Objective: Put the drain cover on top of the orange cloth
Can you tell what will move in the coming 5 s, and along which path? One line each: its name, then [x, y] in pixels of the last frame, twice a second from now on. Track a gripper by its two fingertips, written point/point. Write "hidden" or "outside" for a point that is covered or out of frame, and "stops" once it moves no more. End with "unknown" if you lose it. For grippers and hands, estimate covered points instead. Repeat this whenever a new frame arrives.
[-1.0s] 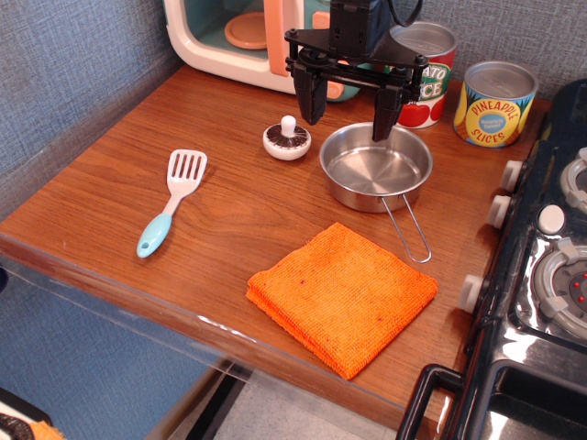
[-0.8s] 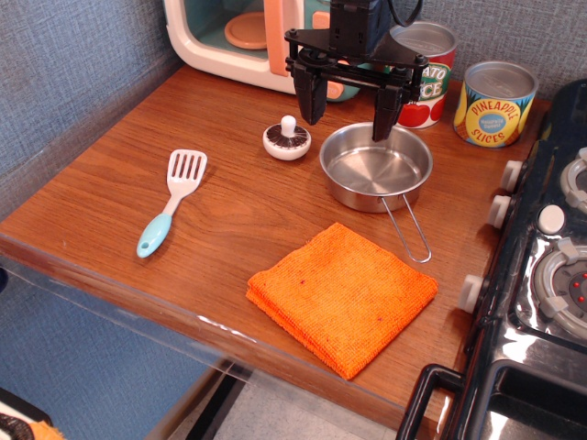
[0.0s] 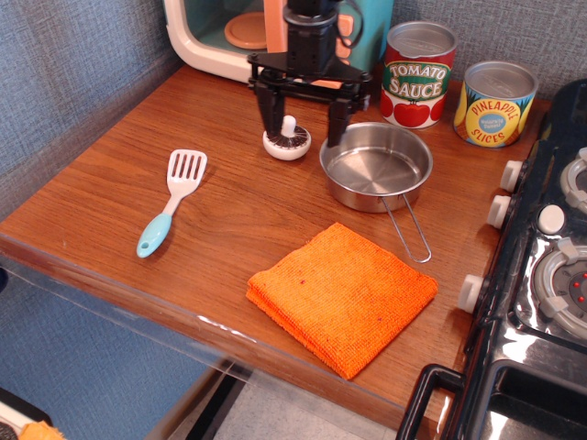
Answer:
white mushroom-shaped drain cover: [287, 140] [285, 140] [275, 140] [273, 148] [271, 157] [267, 165] [273, 169] stops
black robot gripper: [273, 136]/[333, 146] [254, 128]/[310, 138] [254, 128]/[298, 137] [267, 132]/[282, 134] [262, 138]/[289, 143] [252, 150]/[308, 160] [254, 152]/[313, 163] [249, 153]/[310, 165] [249, 163]/[310, 174] [246, 167]/[306, 179] [245, 174]/[305, 187]

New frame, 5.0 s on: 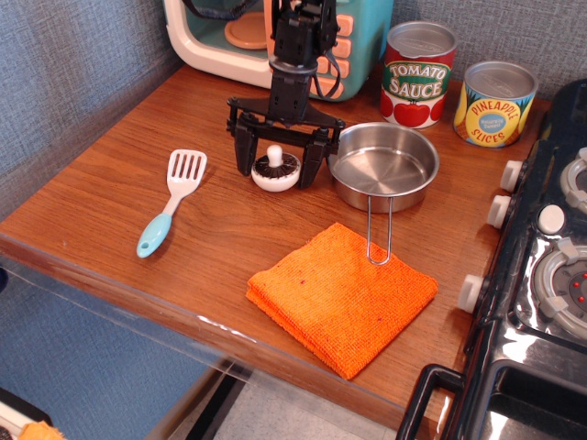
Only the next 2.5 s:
white mushroom-shaped drain cover: [276, 170] [282, 173] [320, 188] [326, 242] [327, 276] [336, 283]
black robot gripper: [245, 174]/[305, 187] [253, 176]/[310, 191] [291, 188]/[353, 210] [294, 235]/[359, 265] [295, 258]/[361, 291] [302, 250]/[368, 285]

